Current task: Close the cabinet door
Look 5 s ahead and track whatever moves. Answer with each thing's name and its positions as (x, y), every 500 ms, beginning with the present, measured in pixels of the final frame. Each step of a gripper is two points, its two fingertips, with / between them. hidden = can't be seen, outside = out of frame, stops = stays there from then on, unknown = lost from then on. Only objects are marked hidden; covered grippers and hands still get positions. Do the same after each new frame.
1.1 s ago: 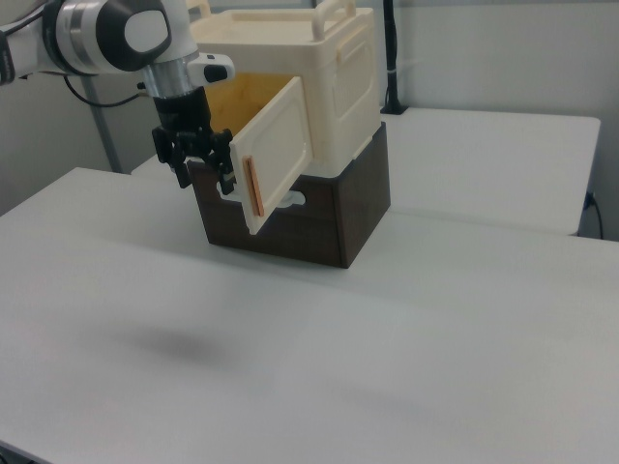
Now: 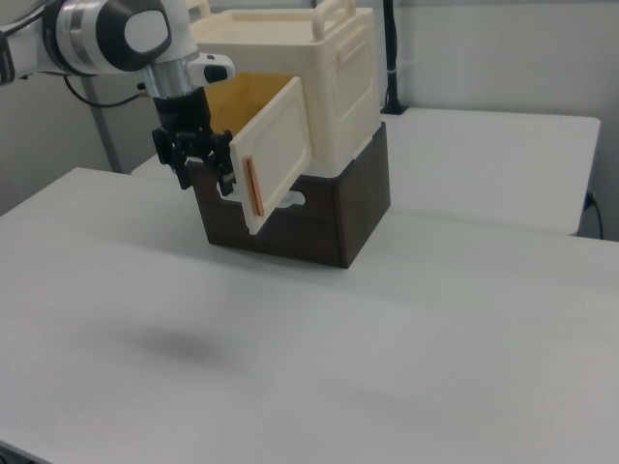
cream cabinet door with orange handle: (273, 152) (273, 152) (273, 152) (273, 152) (273, 152) (268, 151) (249, 145) (249, 121) (249, 113) stops
gripper: (228, 194)/(190, 189) (213, 198)/(208, 197) (204, 177)/(203, 177) (187, 110)/(186, 110) (262, 89)/(262, 89) (297, 125)/(296, 125) (224, 125)/(224, 125) (212, 125)/(212, 125) (214, 121)/(213, 121) (215, 152)/(215, 152) (204, 191)/(203, 191)

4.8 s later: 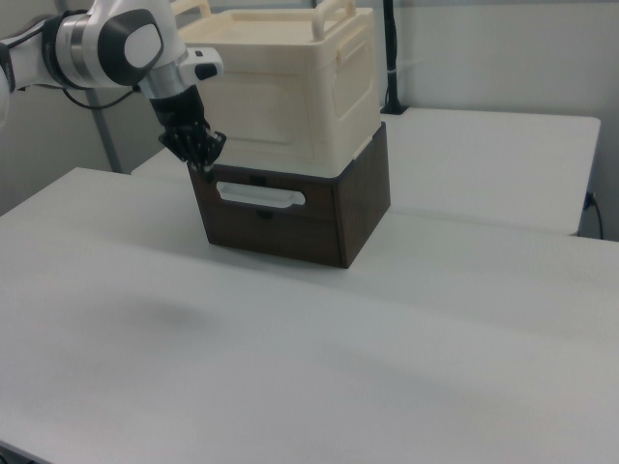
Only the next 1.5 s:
gripper: (209, 182)/(209, 182) (201, 188)/(190, 186) (212, 187)/(172, 184) (208, 188)/(167, 184)

